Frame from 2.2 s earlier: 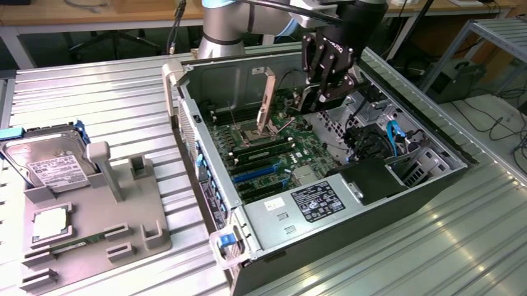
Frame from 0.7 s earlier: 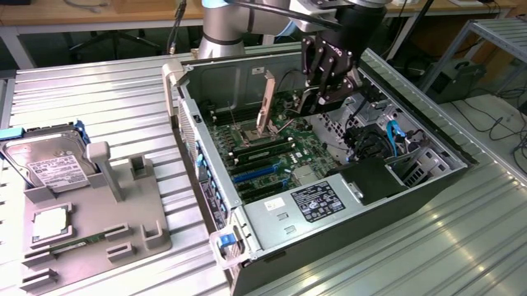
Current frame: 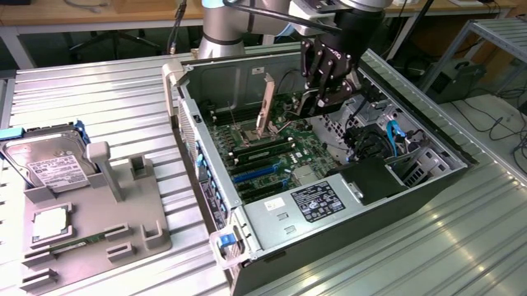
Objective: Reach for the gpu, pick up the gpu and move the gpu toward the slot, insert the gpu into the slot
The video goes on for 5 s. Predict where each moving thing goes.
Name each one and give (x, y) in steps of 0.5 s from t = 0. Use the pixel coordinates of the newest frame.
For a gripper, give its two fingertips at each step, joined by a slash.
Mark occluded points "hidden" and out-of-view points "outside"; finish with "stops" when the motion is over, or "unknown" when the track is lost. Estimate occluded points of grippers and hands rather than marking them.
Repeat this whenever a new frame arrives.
graphics card with metal bracket: (299, 105) (299, 106) (299, 107) (298, 108) (298, 109) (298, 111) (298, 112) (297, 113) (296, 116) (294, 119) (293, 122)
gripper: (309, 105)/(315, 113) (309, 106)/(314, 113) (308, 107)/(314, 115) (308, 108)/(314, 115) (308, 109)/(313, 117) (307, 111)/(313, 118) (307, 112)/(312, 119) (306, 114)/(312, 121) (305, 119)/(311, 126) (303, 122)/(309, 129) (301, 125)/(306, 132)

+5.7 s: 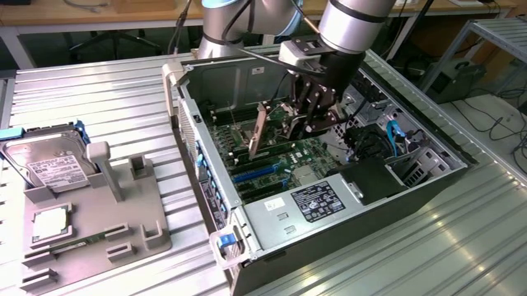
graphics card with metal bracket: (291, 126) (290, 128) (289, 131) (288, 133) (287, 135) (286, 137) (283, 139) (275, 142) (271, 145) (268, 147) (264, 149)
gripper: (298, 129)/(303, 136) (297, 132)/(302, 139) (296, 135)/(301, 142) (295, 137)/(300, 144) (295, 139)/(300, 146) (295, 140)/(299, 147) (291, 141)/(295, 148) (283, 144)/(287, 151) (283, 143)/(287, 150) (279, 145)/(283, 152) (274, 148)/(278, 155)

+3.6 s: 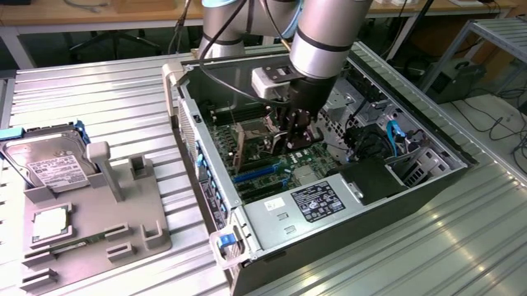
graphics card with metal bracket: (273, 143) (270, 145) (267, 147) (264, 149) (261, 151) (259, 153) (258, 154) (257, 156) (256, 158) stops
gripper: (282, 144)/(287, 151) (283, 143)/(287, 150) (278, 146)/(282, 153) (273, 148)/(277, 155) (270, 150)/(274, 157) (269, 150)/(273, 157) (268, 152)/(272, 159) (266, 153)/(270, 160) (265, 155)/(269, 162) (263, 157)/(268, 164) (261, 158)/(266, 165)

